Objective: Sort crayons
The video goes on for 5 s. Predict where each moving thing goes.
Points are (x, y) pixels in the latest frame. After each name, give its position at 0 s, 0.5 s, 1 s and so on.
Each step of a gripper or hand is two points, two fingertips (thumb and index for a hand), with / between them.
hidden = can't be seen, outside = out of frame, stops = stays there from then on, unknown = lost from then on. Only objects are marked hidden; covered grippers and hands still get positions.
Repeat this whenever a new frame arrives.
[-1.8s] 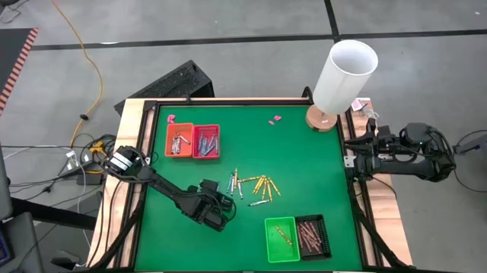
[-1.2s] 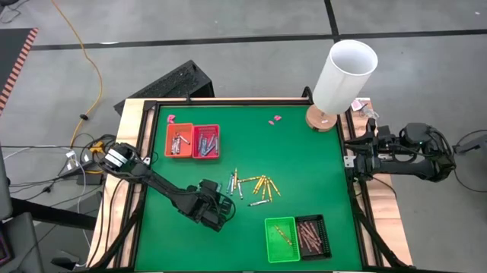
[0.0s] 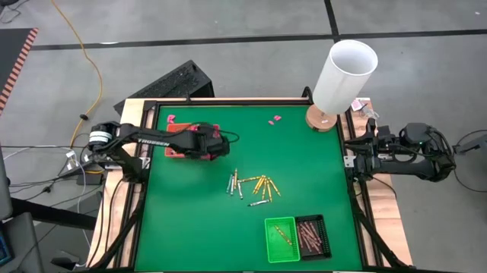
robot's left gripper: (211, 139)/(211, 139) (209, 141)/(209, 141) (207, 140)/(212, 141) (222, 151)/(228, 154) (225, 173)/(231, 177) (228, 181)/(234, 185) (225, 179)/(231, 183) (226, 182)/(232, 186) (225, 184)/(231, 188) (228, 188)/(228, 188) (228, 188)/(229, 188)

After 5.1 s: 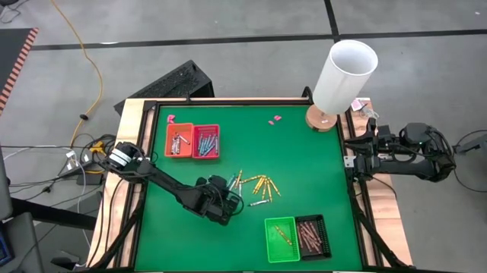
blue crayon: (231, 182) (224, 163) (213, 141) hidden hidden hidden hidden (210, 142) stops
robot's left gripper: (228, 186)/(229, 187) (225, 170)/(225, 170) (215, 147)/(215, 147) (210, 146)/(211, 146) (210, 144)/(213, 145) (208, 141)/(215, 143) (210, 142)/(216, 145) (222, 158)/(228, 163) (232, 182)/(236, 189) (229, 185)/(234, 191) (228, 188)/(234, 194)

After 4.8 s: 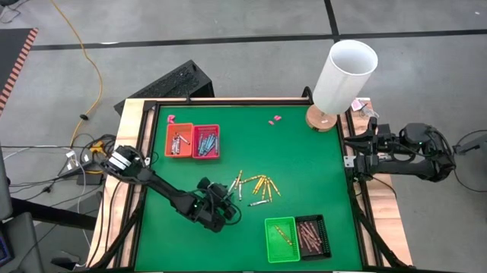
grey crayon: (232, 187) (234, 187) (234, 186) (227, 178) (207, 156) (183, 143) hidden hidden hidden (180, 142) (180, 142)
yellow crayon: (238, 180) (244, 183) (250, 188) stops
robot's left gripper: (229, 187)/(234, 193) (228, 189)/(231, 193) (229, 191)/(229, 191) (229, 185)/(229, 185) (206, 158)/(207, 158) (186, 148)/(187, 148) (184, 148)/(185, 148) (182, 147)/(188, 148) (208, 149)/(215, 153) (241, 177)/(245, 185) (254, 197)/(257, 205)

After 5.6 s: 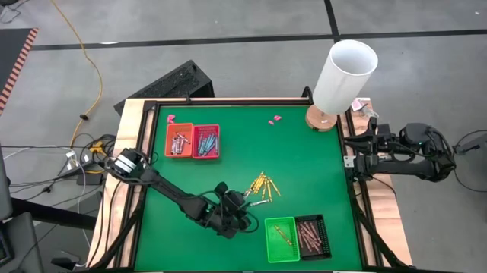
grey crayon: (246, 197) (246, 196) (245, 196) (240, 187) (235, 177) (225, 165) (198, 148) (182, 139) (180, 142) hidden hidden
robot's left gripper: (247, 195)/(251, 202) (244, 198)/(248, 205) (242, 199)/(243, 201) (247, 202)/(247, 203) (250, 197)/(250, 198) (222, 170)/(222, 171) (191, 152)/(192, 153) (183, 144)/(184, 144) (185, 146)/(186, 146) (184, 144)/(187, 144) (199, 142)/(206, 145)

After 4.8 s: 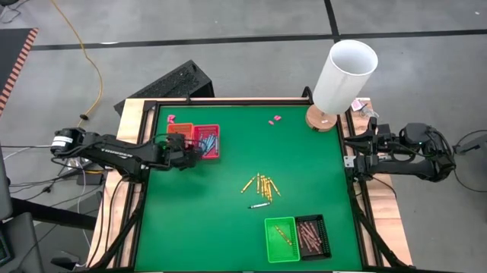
yellow crayon: (248, 184) (248, 184) (248, 184) (248, 184) (248, 184) (250, 185) (251, 185) (256, 189) (265, 197) (275, 212) (284, 231)
passer-by's hand: outside outside outside outside (32, 11)/(29, 17) (114, 14)/(110, 21) (196, 17)/(191, 24) (259, 12)/(253, 19) outside outside outside
robot's left gripper: (187, 143)/(194, 144) (222, 149)/(226, 155) (238, 172)/(242, 178) (253, 179)/(258, 186) (246, 180)/(252, 187) (246, 185)/(251, 191) (247, 188)/(247, 189) (249, 187)/(249, 188) (262, 196)/(263, 196) (273, 217)/(273, 218) (281, 228)/(280, 229)

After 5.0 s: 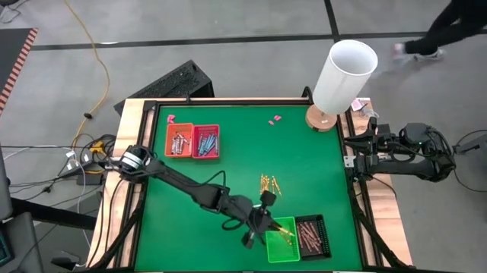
yellow crayon: (284, 231) (283, 235) (285, 236) (287, 237) (285, 241) (281, 244) (277, 243) (274, 242) stops
robot's left gripper: (281, 228)/(280, 229) (280, 232)/(279, 233) (280, 234)/(279, 235) (288, 235)/(287, 235) (282, 241)/(281, 242) (281, 239)/(280, 239) (283, 238)/(281, 240) (289, 219)/(285, 227) (264, 173)/(269, 180) (257, 175)/(262, 180) (261, 178)/(266, 182)

